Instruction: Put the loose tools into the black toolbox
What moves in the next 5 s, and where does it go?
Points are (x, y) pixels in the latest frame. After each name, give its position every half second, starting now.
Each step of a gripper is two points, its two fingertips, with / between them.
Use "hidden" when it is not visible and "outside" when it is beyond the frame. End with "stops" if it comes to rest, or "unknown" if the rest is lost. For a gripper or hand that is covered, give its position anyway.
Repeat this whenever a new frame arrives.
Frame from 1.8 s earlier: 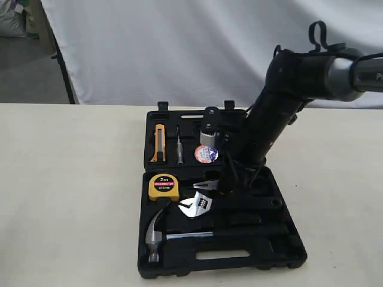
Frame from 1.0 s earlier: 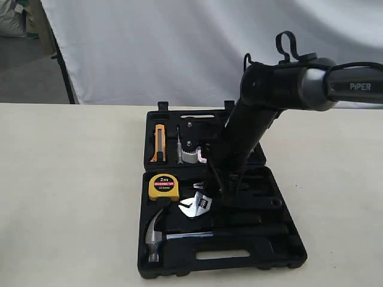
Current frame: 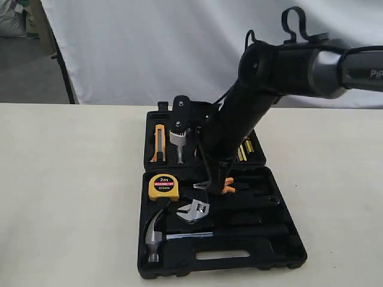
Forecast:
black-handled adjustable wrench: (226, 206) (226, 206) (226, 206) (226, 207) (232, 195) (234, 192) (233, 195) (231, 196) (226, 195) (229, 194) (227, 203)
robot's right gripper: (197, 175)/(197, 175) (198, 203)/(201, 178) (215, 217)/(214, 191) (221, 216)/(220, 203) (226, 203)/(224, 191) (230, 200)/(227, 189) (228, 202)/(225, 190) (227, 206)/(225, 194) (218, 202)/(216, 190) (219, 194)/(219, 186) (217, 201)/(219, 194)

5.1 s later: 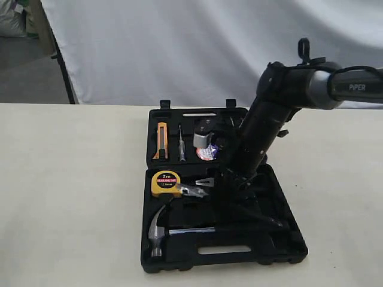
black-handled adjustable wrench: (226, 205) (228, 224) (230, 224) (231, 222) (229, 222) (229, 222) (229, 220) (230, 215) (230, 216) (230, 218) (227, 222)
robot's right gripper: (214, 210)/(217, 202) (216, 230)/(218, 222) (218, 228)/(222, 221) (217, 229)/(225, 215) (194, 218)/(199, 191) (192, 220)/(196, 193) (196, 219)/(200, 196) (196, 209)/(198, 198) (208, 175)/(208, 175) (194, 213)/(203, 178) (197, 212)/(202, 194)

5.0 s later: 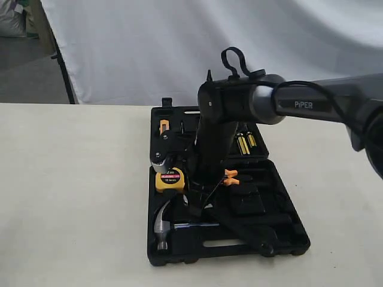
black-handled adjustable wrench: (227, 222) (226, 225) (225, 225) (219, 217) (214, 210) (238, 183) (262, 170) (210, 145) (214, 179) (226, 189) (230, 193)
robot's right gripper: (197, 212)/(202, 194) (197, 178)/(197, 178) (195, 210)/(207, 183) (205, 228)/(216, 207) (200, 208)/(203, 198) (222, 171)/(226, 166) (255, 161)/(260, 161) (203, 130)/(208, 131) (208, 168)/(214, 170) (223, 178)/(232, 179) (218, 150)/(237, 141)

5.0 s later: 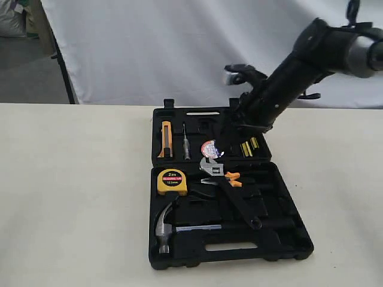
black-handled adjustable wrench: (230, 193) (230, 193) (230, 193) (233, 185) (237, 179) (235, 192) (233, 206) (233, 209) (233, 209) (237, 206) (241, 206)
robot's right gripper: (218, 150)/(237, 141) (216, 180)/(238, 157) (215, 187)/(236, 164) (228, 184)/(234, 176) (215, 163)/(221, 155) (213, 207)/(216, 203) (217, 209)/(218, 208) (222, 211)/(224, 209) (222, 211)/(224, 209) (218, 217)/(233, 195) (218, 196)/(236, 161)

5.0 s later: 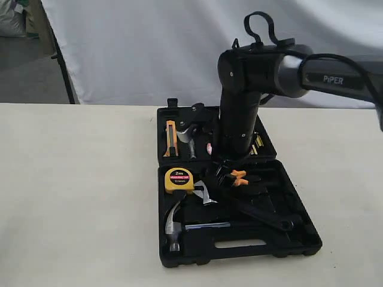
black-handled adjustable wrench: (241, 206) (242, 188) (241, 186) (239, 194) (239, 196) stops
robot's right gripper: (218, 196)/(236, 161) (226, 197)/(227, 194) (227, 186)/(226, 183) (226, 204)/(225, 201) (230, 218)/(225, 191) (206, 165)/(206, 159) (207, 191)/(207, 191) (220, 200)/(220, 200) (223, 182)/(223, 182) (224, 178)/(225, 176) (229, 185)/(231, 174)

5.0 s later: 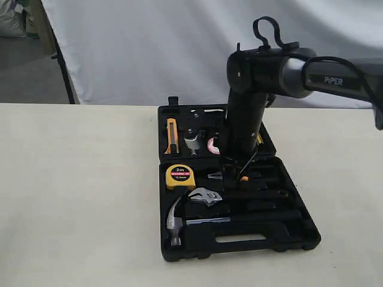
black-handled adjustable wrench: (236, 196) (236, 196) (236, 196) (240, 196) (244, 195) (247, 194) (244, 191) (241, 188) stops
open black toolbox: (234, 180) (234, 180) (234, 180) (235, 178) (235, 176) (236, 174) (235, 172) stops
robot's right gripper: (229, 185)/(231, 174) (231, 207)/(232, 185) (235, 202)/(235, 192) (235, 193)/(235, 183) (246, 204)/(246, 193) (240, 198)/(240, 188) (238, 196)/(239, 175) (238, 185)/(240, 159) (235, 184)/(235, 174) (237, 184)/(238, 159) (234, 192)/(236, 167)

